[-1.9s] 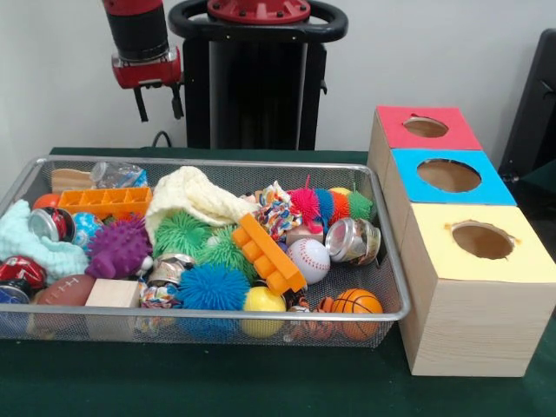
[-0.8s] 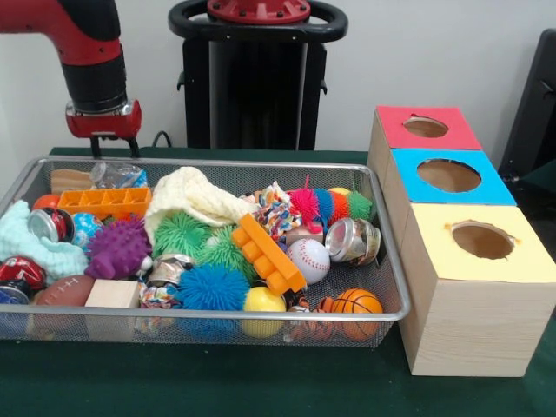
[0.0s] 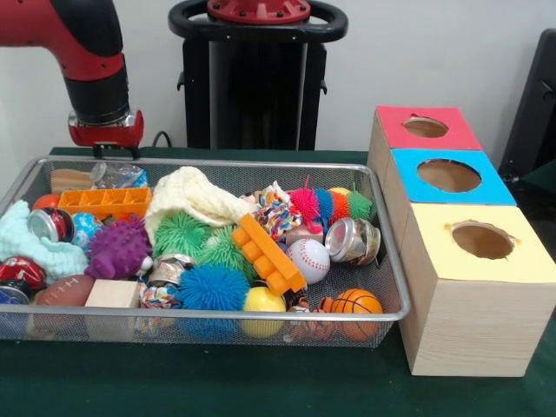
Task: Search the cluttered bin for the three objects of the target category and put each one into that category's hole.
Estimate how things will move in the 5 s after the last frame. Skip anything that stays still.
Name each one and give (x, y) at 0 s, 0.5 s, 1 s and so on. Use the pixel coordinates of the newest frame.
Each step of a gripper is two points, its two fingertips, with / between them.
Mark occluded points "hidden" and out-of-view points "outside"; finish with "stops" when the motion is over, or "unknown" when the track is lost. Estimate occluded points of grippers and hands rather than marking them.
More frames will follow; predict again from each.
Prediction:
gripper: (132, 180)/(107, 180) (129, 172)/(104, 172) (126, 158)/(100, 157) (129, 159)/(101, 157) (127, 171)/(98, 169) (121, 190)/(92, 188) (117, 207)/(88, 205) (114, 220)/(85, 217) (113, 214)/(84, 210) (115, 202)/(86, 199) (119, 186)/(92, 183)

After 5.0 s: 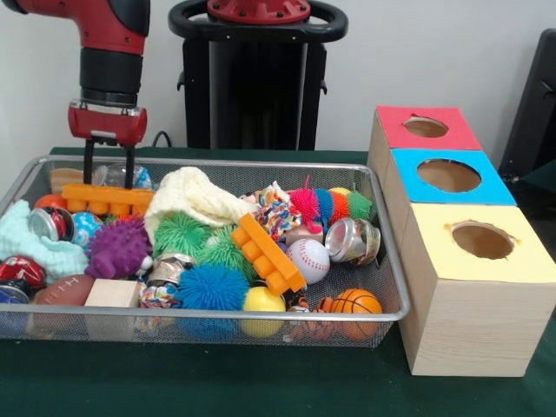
gripper: (119, 186)/(92, 183) (118, 181)/(92, 178) (119, 184)/(93, 181) (109, 190)/(98, 189) (102, 190)/(102, 190) (102, 190)/(102, 190) (95, 177)/(95, 177) (94, 128)/(94, 128) (111, 122)/(111, 122) (144, 143)/(144, 143) (176, 161)/(153, 159)

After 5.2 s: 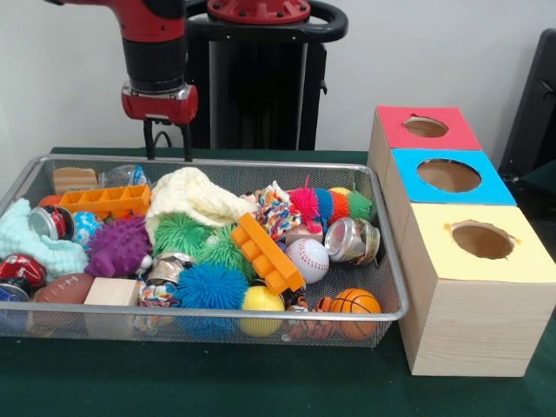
crushed clear plastic bottle: (124, 179) (124, 179) (124, 179) (124, 181) (124, 187) (127, 185) (126, 185) (126, 185) (126, 185) (126, 185) (136, 184)
long orange toy brick: (105, 202) (105, 202) (105, 202) (105, 202) (98, 190) (97, 187) (94, 185) (94, 185) (94, 185) (94, 185) (102, 187)
gripper: (179, 161)/(154, 159) (166, 173)/(140, 170) (131, 185)/(105, 180) (126, 207)/(98, 201) (125, 225)/(102, 216) (68, 204)/(55, 191) (54, 193)/(48, 179) (49, 191)/(47, 177) (46, 191)/(49, 177) (43, 190)/(49, 177) (68, 194)/(72, 180)

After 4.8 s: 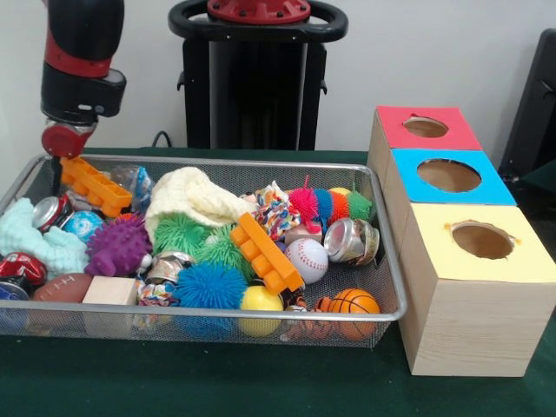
crushed clear plastic bottle: (129, 185) (152, 183) (168, 182) hidden (259, 180) (244, 184) (233, 188) (205, 188) (73, 173) (60, 177) (63, 178)
long orange toy brick: (95, 186) (118, 189) (133, 187) (163, 182) (202, 183) (233, 189) (238, 193) (204, 191) (217, 182) stops
brown cardboard piece: hidden hidden hidden hidden hidden (299, 183) (301, 184) (298, 184) (297, 183) (290, 187) (288, 189)
cream knitted cloth: (195, 201) (195, 201) (196, 200) (203, 202) (208, 209) (208, 216) (205, 220) (199, 222) (200, 211) stops
gripper: (53, 191)/(58, 178) (99, 199)/(100, 186) (112, 197)/(113, 184) (136, 195)/(135, 182) (194, 194)/(198, 182) (254, 202)/(257, 186) (274, 211)/(275, 194) (212, 199)/(212, 183) (50, 170)/(52, 160) (44, 155)/(40, 149) (69, 139)/(62, 132)

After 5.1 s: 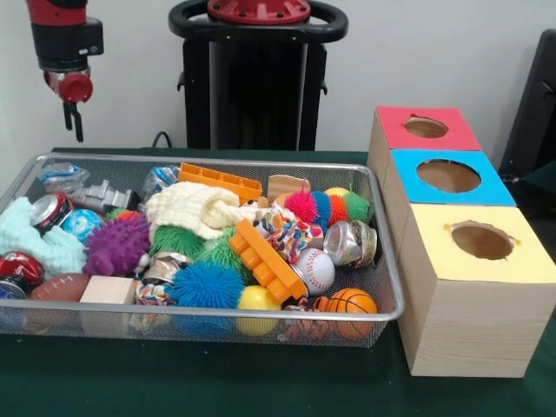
gripper: (75, 139)/(67, 131) (87, 115)/(77, 108) (66, 58)/(60, 53) (96, 76)/(80, 71) (121, 113)/(100, 111) (109, 134)/(85, 136) (75, 168)/(47, 170) (50, 193)/(19, 194) (52, 202)/(19, 202) (56, 183)/(25, 183) (59, 166)/(31, 166)

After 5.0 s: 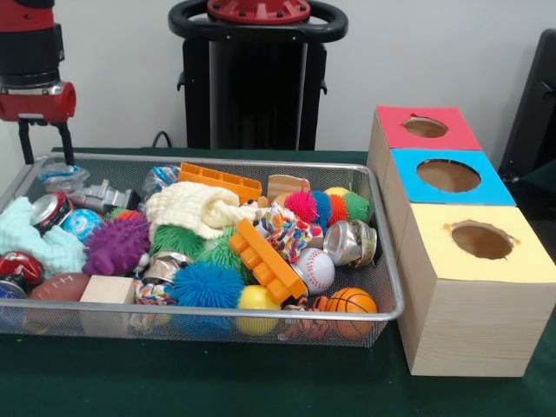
gripper: (59, 166)/(31, 166) (59, 169)/(31, 169) (47, 181)/(18, 180) (45, 183)/(16, 182) (45, 184)/(16, 183) (45, 184)/(16, 182) (47, 181)/(18, 179) (55, 168)/(26, 165) (75, 153)/(48, 150) (101, 150)/(76, 149) (107, 149)/(83, 148)

